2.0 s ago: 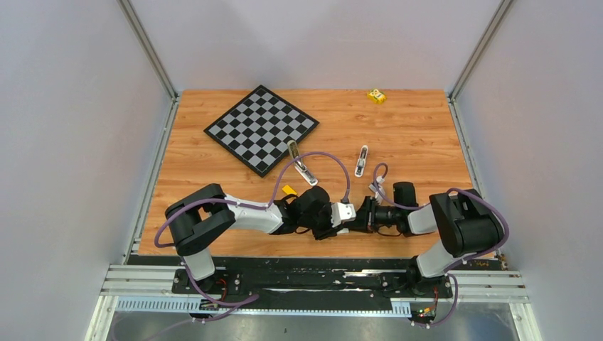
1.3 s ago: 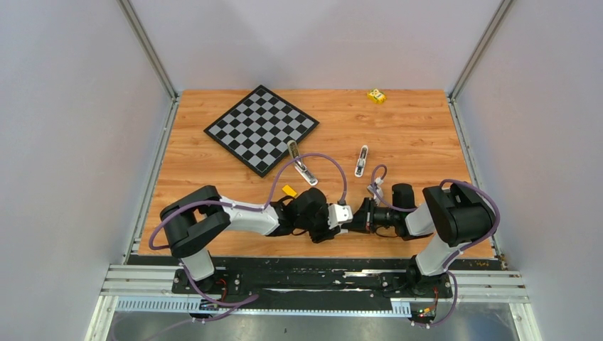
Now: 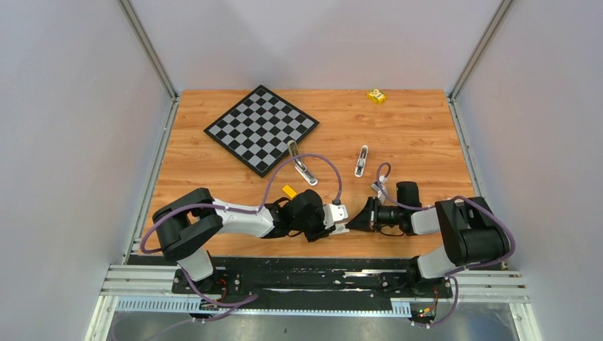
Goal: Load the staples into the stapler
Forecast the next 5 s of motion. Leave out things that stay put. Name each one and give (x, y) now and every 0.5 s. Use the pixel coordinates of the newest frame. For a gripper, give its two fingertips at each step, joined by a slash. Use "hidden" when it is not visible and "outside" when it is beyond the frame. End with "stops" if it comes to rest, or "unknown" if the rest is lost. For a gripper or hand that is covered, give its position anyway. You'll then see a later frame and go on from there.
white staple box sleeve: (341, 229) (348, 225) (355, 221) (358, 222) (358, 222) hidden (358, 222) stops
robot's left gripper: (325, 227)/(328, 234) (324, 225)/(326, 233) (317, 218)/(322, 229) (315, 205)/(320, 210) (313, 223)/(314, 223) (319, 226)/(320, 227) (322, 229)/(323, 229) stops
robot's right gripper: (346, 225)/(346, 225) (353, 222)/(353, 222) (361, 214)/(365, 217) (360, 218)/(367, 222) (342, 223)/(350, 226) (335, 222)/(344, 225) (333, 221)/(339, 223) (333, 219)/(342, 220) (332, 221)/(339, 222) stops

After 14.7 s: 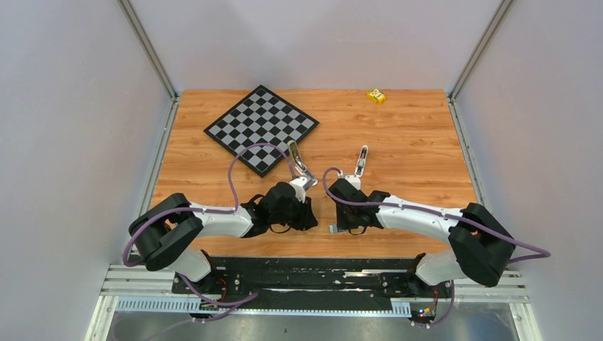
robot's left gripper: (314, 221)/(318, 222) (314, 221)/(318, 222) (314, 221)/(318, 222) (314, 221)/(318, 222) (314, 220)/(318, 222) (314, 221)/(318, 222) (321, 223)/(323, 224) (326, 226)/(327, 226) (330, 226)/(330, 226) stops

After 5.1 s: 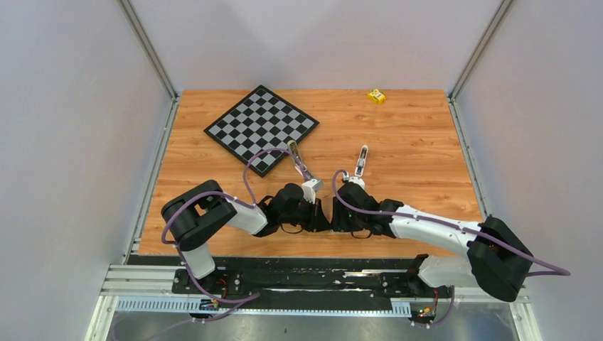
robot's left gripper: (331, 227)/(332, 227) (331, 227)/(332, 227) (332, 226)/(332, 227) (332, 226)/(332, 226) (332, 226)/(332, 227) (332, 226)/(332, 227) (331, 226)/(332, 226) (329, 222)/(331, 223) (328, 222)/(329, 223) (327, 222)/(329, 223) (320, 216)/(323, 217)
robot's right gripper: (331, 225)/(342, 225) (333, 223)/(342, 223) (334, 228)/(345, 227) (332, 227)/(343, 226) (332, 227)/(343, 227) (330, 218)/(340, 217) (339, 222)/(346, 222) (340, 223)/(346, 223) (342, 224)/(346, 223) (343, 224)/(345, 223) (346, 216)/(348, 216)

